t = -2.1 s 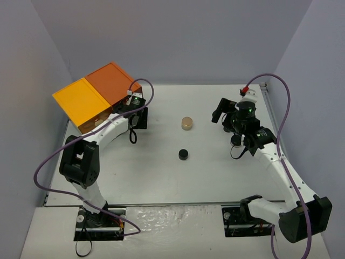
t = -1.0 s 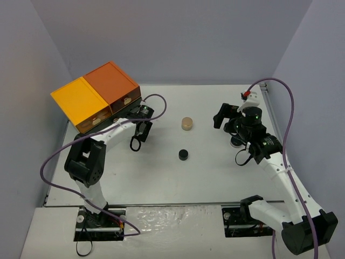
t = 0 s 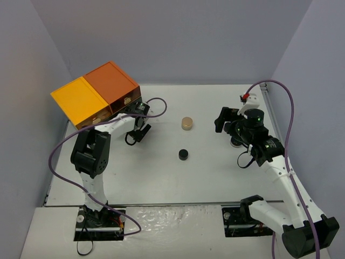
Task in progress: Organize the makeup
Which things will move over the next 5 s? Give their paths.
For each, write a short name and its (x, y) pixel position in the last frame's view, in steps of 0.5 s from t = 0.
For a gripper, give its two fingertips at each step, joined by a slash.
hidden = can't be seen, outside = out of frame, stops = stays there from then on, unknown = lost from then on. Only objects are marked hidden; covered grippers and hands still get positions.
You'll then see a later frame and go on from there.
clear drawer with gold handle: (113, 126) (116, 129) (121, 135) (123, 136) (123, 136) (126, 139) stops
small black jar: (183, 155) (183, 155) (183, 155) (183, 155) (183, 155) (183, 155) (183, 155) (183, 155) (184, 156) (176, 146) (157, 125)
robot's left gripper: (120, 127)/(134, 138) (123, 130)/(137, 139) (138, 141)/(152, 151) (135, 125)/(151, 134) (142, 135)/(156, 143) (146, 135)/(161, 143) (172, 135)/(187, 145) (181, 148)/(193, 157) (185, 153)/(190, 157) (180, 150)/(185, 154) (150, 116)/(156, 118)
robot's right gripper: (216, 121)/(235, 123) (216, 121)/(235, 123) (216, 121)/(235, 123) (217, 121)/(236, 122) (219, 122)/(238, 124) (221, 121)/(241, 123) (225, 119)/(245, 121) (227, 119)/(248, 122) stops

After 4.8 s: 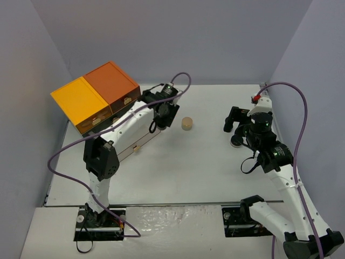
small black jar: (162, 125) (148, 127) (140, 129) (140, 132) (140, 132) hidden hidden hidden (140, 132) (141, 132) (144, 131)
robot's left gripper: (161, 121)/(167, 124) (139, 119)/(146, 121) (139, 126)/(144, 129) (137, 125)/(147, 130) (158, 110)/(171, 119) (182, 118)/(194, 128) (183, 120)/(193, 129) (184, 123)/(190, 128) (150, 113)/(159, 117) (129, 134)/(138, 137) (131, 133)/(140, 136)

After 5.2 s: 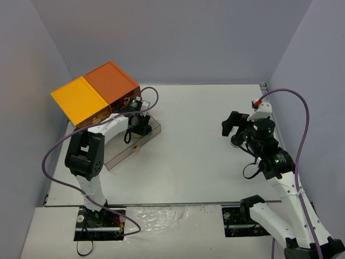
clear jar with wide black lid: (236, 141) (236, 141) (236, 141) (236, 141) (234, 141) (196, 142) (171, 128) (165, 128) (163, 128) (163, 127) (158, 127)
robot's left gripper: (135, 130)/(143, 133) (133, 126)/(147, 130) (141, 121)/(158, 126) (135, 121)/(153, 127) (133, 128)/(151, 134) (132, 128)/(150, 130) (146, 126)/(160, 123) (156, 124)/(167, 121) (160, 128)/(165, 126) (164, 127)/(167, 126) (159, 128)/(162, 126)
robot's right gripper: (224, 123)/(244, 125) (225, 122)/(244, 128) (231, 131)/(247, 140) (230, 139)/(244, 147) (228, 139)/(238, 143) (191, 143)/(201, 141) (165, 131)/(173, 123) (160, 133)/(167, 124) (159, 133)/(166, 125) (160, 134)/(167, 125) (158, 136)/(171, 121)

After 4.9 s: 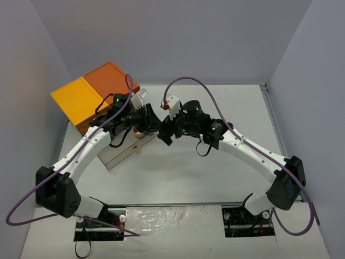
clear jar with wide black lid: (162, 127) (146, 127) (135, 131) (130, 133) (130, 137) (130, 140) stops
small black jar: (228, 127) hidden hidden hidden hidden hidden hidden (228, 127) (228, 127) (225, 127) (196, 129)
robot's left gripper: (163, 128)/(166, 127) (146, 128)/(149, 126) (127, 136)/(130, 134) (126, 134)/(129, 131) (127, 138)/(130, 136) (123, 144)/(131, 136) (117, 144)/(130, 132) (120, 130)/(137, 125) (124, 128)/(142, 126) (124, 131)/(142, 130) (130, 127)/(147, 126)
robot's right gripper: (158, 136)/(169, 122) (167, 132)/(180, 117) (180, 133)/(195, 120) (186, 135)/(201, 123) (186, 135)/(202, 123) (187, 135)/(202, 122) (197, 125)/(216, 120) (217, 120)/(234, 126) (219, 126)/(234, 130) (221, 126)/(228, 128) (186, 130)/(193, 127)

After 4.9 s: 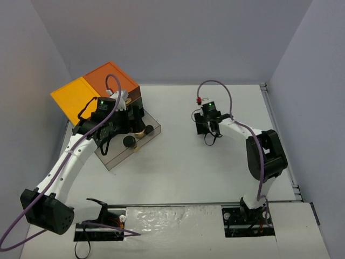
small black jar: (202, 129) (157, 129) (155, 129) (153, 129) (144, 132) (131, 135) (121, 139) (117, 143) (117, 144) stops
robot's left gripper: (128, 127)/(145, 126) (140, 129)/(155, 126) (147, 130)/(158, 126) (153, 128)/(156, 127) (149, 130)/(152, 129) (128, 141)/(131, 138) (116, 136)/(118, 132) (114, 144)/(116, 140) (113, 147)/(115, 141) (109, 150)/(114, 136) (102, 150)/(110, 134)
robot's right gripper: (199, 130)/(206, 128) (156, 133)/(161, 126) (152, 135)/(156, 128) (151, 134)/(155, 127) (148, 138)/(158, 121) (170, 134)/(183, 120) (177, 140)/(190, 125) (179, 138)/(193, 124) stops

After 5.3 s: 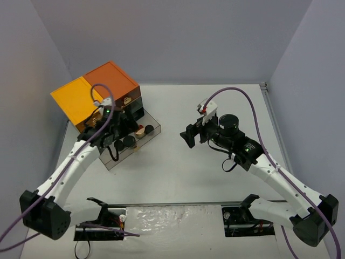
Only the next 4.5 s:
clear drawer with gold handle: (126, 139) (126, 139) (122, 136) (117, 130) (113, 126) stops
robot's left gripper: (120, 133)/(136, 125) (151, 138)/(168, 141) (149, 138)/(165, 144) (131, 132)/(147, 138) (126, 128)/(141, 134) (122, 126)/(137, 133) (125, 124)/(141, 131) (117, 106)/(139, 111) (44, 132)/(74, 126) (30, 157)/(60, 147)
robot's right gripper: (181, 133)/(196, 121) (184, 131)/(201, 120) (186, 131)/(202, 120) (185, 131)/(202, 120) (185, 130)/(202, 120) (185, 130)/(202, 120) (186, 129)/(204, 120) (209, 113)/(232, 107) (249, 113)/(276, 113) (257, 119)/(284, 119)

